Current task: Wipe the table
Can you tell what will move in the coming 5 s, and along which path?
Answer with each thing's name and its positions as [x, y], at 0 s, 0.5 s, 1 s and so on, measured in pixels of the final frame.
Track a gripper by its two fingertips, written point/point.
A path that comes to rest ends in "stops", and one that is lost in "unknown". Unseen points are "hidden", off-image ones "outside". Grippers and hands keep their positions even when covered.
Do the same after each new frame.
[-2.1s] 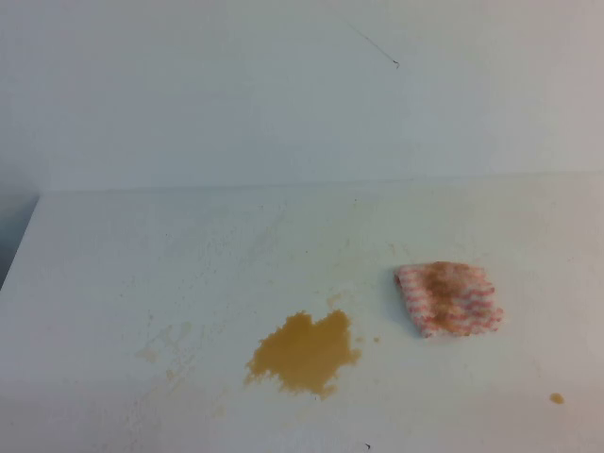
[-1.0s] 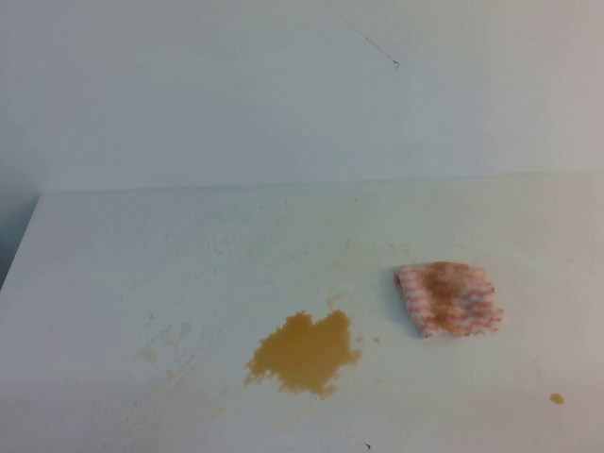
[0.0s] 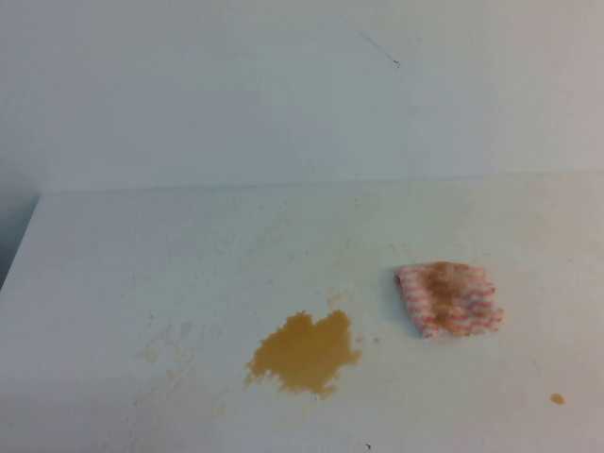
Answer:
pink striped cloth: [449, 298] [449, 298] [449, 298] [449, 298] [449, 298] [449, 298] [434, 303] [396, 315] [358, 327] [299, 353] [264, 370]
black robot gripper: outside outside outside outside [502, 237]/[510, 250] [432, 290]/[451, 294] [378, 323]/[402, 325] [348, 327]/[368, 335] [317, 331]/[334, 345] [256, 345]/[266, 362] [223, 358]/[237, 379]

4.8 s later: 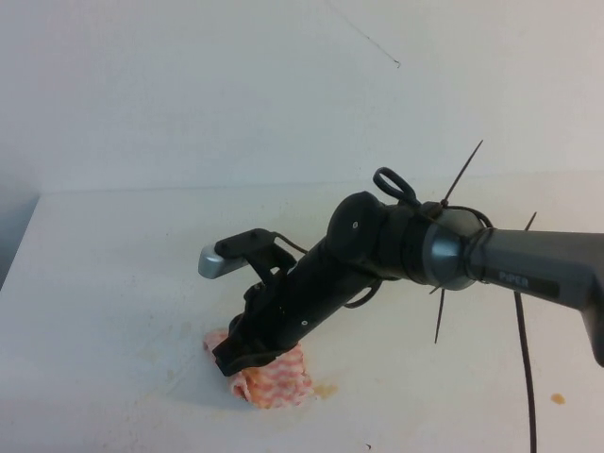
pink striped cloth: [261, 368] [269, 374] [327, 335] [385, 297] [404, 285] stops
black robot gripper: [218, 356]/[228, 374] [230, 361]/[249, 388] [296, 311]/[310, 332] [362, 260]/[372, 276] [403, 208]/[412, 223] [483, 159]/[496, 183] outside outside outside outside outside

